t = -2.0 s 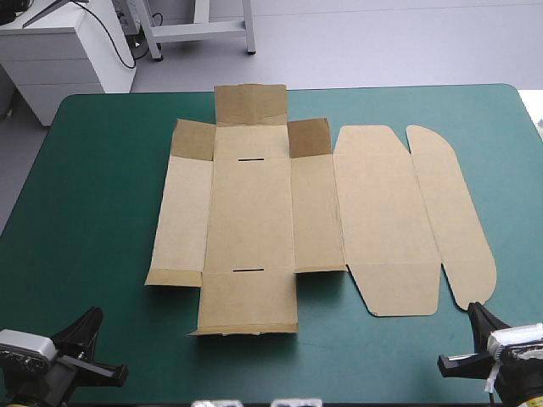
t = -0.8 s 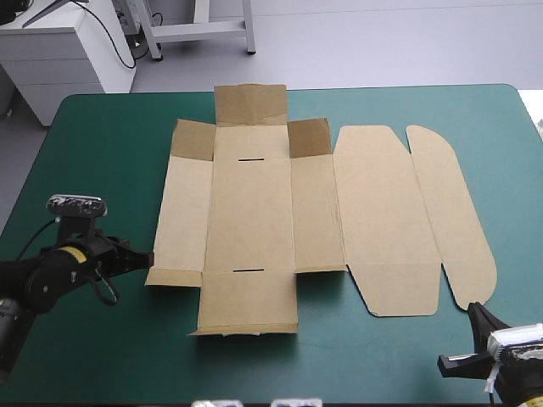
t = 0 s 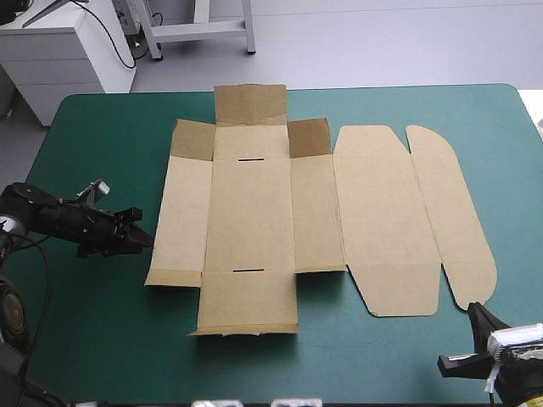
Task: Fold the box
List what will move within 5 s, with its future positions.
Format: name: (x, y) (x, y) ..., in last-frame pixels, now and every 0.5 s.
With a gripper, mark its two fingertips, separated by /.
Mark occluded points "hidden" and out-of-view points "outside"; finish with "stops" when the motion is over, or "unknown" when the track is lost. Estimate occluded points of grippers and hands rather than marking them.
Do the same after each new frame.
brown cardboard box: (316, 217) (316, 217) (317, 217) (319, 216) (313, 224) (300, 239) (287, 255) (296, 263) (307, 270) (308, 275) (308, 275)
left gripper: (155, 240)/(151, 246) (160, 232)/(135, 249) (190, 235)/(164, 253) (199, 238)/(183, 249) (196, 217)/(192, 223) (198, 170)/(198, 178) (200, 124)/(204, 133) (224, 116)/(226, 125) (246, 138)/(246, 146) (247, 165)/(247, 172) (247, 165)/(247, 172)
right gripper: (472, 304)/(478, 303) (472, 304)/(478, 303) (472, 304)/(478, 303) (472, 304)/(478, 303) (472, 304)/(478, 303) (472, 304)/(478, 303) (472, 304)/(478, 303) (472, 304)/(478, 303) (472, 302)/(479, 300) (471, 262)/(477, 260) (445, 136)/(450, 133)

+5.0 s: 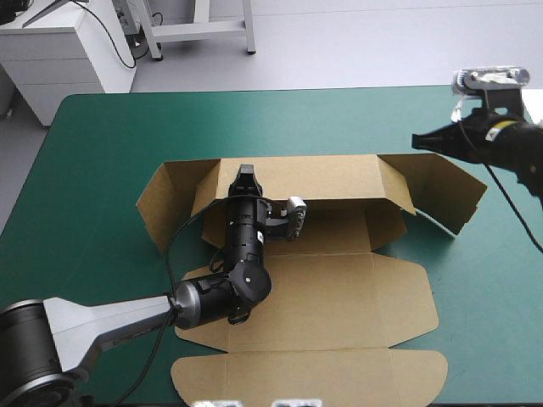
brown cardboard box: (308, 275) (306, 276) (303, 277) (302, 277) (299, 278) (297, 278) (293, 276) (286, 277) stops
right gripper: (446, 135)/(451, 131) (431, 151)/(436, 149) (416, 168)/(422, 166) (416, 166)/(419, 162) (409, 175)/(412, 170) (414, 182)/(416, 178) (421, 198)/(423, 194) (410, 226)/(411, 221) (390, 238)/(394, 231) (378, 247)/(398, 234) (368, 237)/(392, 225)

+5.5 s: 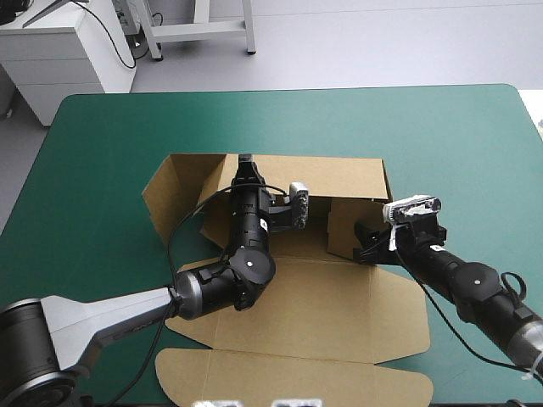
brown cardboard box: (288, 275) (292, 275) (293, 275) (301, 273) (291, 262) (292, 261) (291, 260) (295, 265) (295, 267) (309, 267) (314, 264)
left gripper: (245, 154)/(245, 163) (247, 153)/(246, 163) (260, 152)/(253, 176) (274, 155)/(268, 182) (259, 169)/(255, 189) (224, 183)/(221, 191) (146, 150)/(144, 156) (85, 139)/(84, 145) (91, 174)/(92, 180) stops
right gripper: (356, 226)/(386, 216) (376, 220)/(386, 217) (376, 220)/(384, 216) (372, 207)/(380, 204) (364, 194)/(372, 190) (364, 191)/(372, 188) (363, 190)/(372, 187) (365, 193)/(373, 190) (369, 195)/(377, 193) (385, 198)/(394, 196) (373, 178)/(381, 176)

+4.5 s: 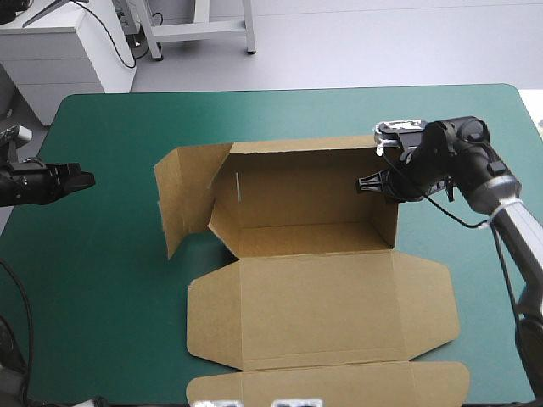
brown cardboard box: (309, 267) (314, 265) (311, 259) (311, 259) (311, 255) (304, 236) (292, 226) (293, 226) (327, 226) (329, 218) (327, 218)
left gripper: (93, 176)/(94, 182) (95, 173)/(96, 180) (95, 173)/(96, 180) (95, 173)/(96, 180) (95, 173)/(96, 180) (100, 171)/(100, 178) (113, 165)/(113, 172) (167, 165)/(167, 172) (231, 165)/(231, 171) (237, 157)/(237, 164) (231, 148)/(231, 155)
right gripper: (386, 199)/(395, 198) (374, 179)/(381, 177) (366, 174)/(399, 175) (363, 199)/(397, 199) (369, 201)/(386, 199) (374, 178)/(382, 177) (372, 157)/(380, 156) (370, 157)/(378, 154) (381, 155)/(390, 154) (385, 154)/(394, 152) (386, 155)/(394, 153)

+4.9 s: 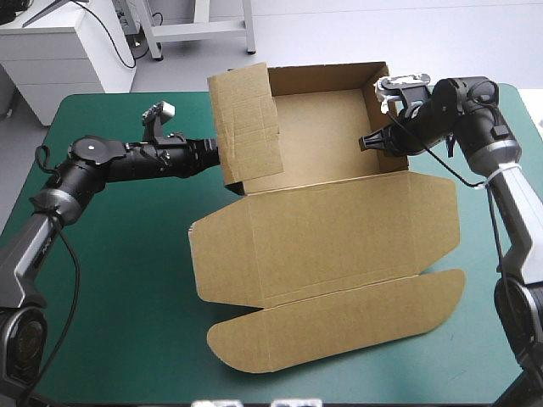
brown cardboard box: (325, 217) (337, 223) (338, 224) (338, 225) (341, 219) (344, 211) (344, 217) (346, 217) (345, 216) (320, 228) (314, 250)
left gripper: (231, 148)/(231, 155) (231, 147)/(230, 154) (237, 152)/(233, 161) (247, 147)/(235, 165) (264, 163)/(241, 171) (261, 154)/(237, 165) (259, 156)/(236, 167) (253, 158)/(235, 167) (246, 160)/(234, 166) (234, 163)/(226, 166) (240, 179)/(233, 181)
right gripper: (385, 154)/(394, 153) (389, 157)/(398, 155) (389, 158)/(398, 156) (390, 159)/(398, 157) (391, 153)/(400, 151) (390, 144)/(399, 142) (376, 146)/(384, 143) (381, 145)/(390, 143) (390, 146)/(398, 143) (378, 163)/(386, 161) (375, 191)/(382, 189)

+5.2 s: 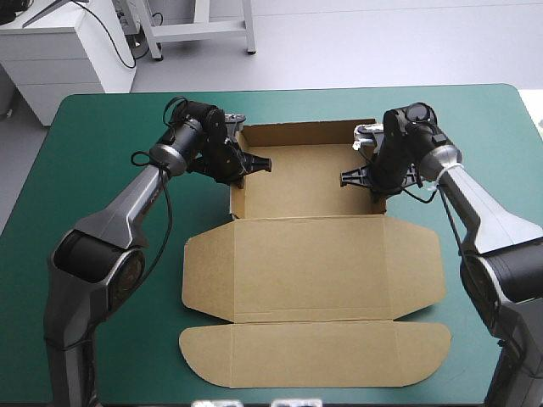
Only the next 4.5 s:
brown cardboard box: (312, 258) (311, 260) (312, 261) (312, 256) (312, 256) (312, 256) (312, 256) (313, 256) (391, 185) (445, 181)
left gripper: (242, 185)/(235, 186) (242, 186)/(235, 187) (252, 189)/(230, 187) (257, 162)/(229, 162) (238, 125)/(212, 128) (195, 170)/(175, 175) (151, 259)/(141, 261) (142, 306)/(136, 305) (141, 312)/(136, 308) (146, 314)/(141, 310)
right gripper: (373, 201)/(381, 199) (373, 205)/(381, 204) (365, 211)/(391, 209) (356, 181)/(394, 181) (360, 166)/(400, 165) (364, 188)/(403, 186) (360, 203)/(397, 202) (375, 204)/(383, 203) (464, 147)/(472, 147) (533, 153)/(537, 154)

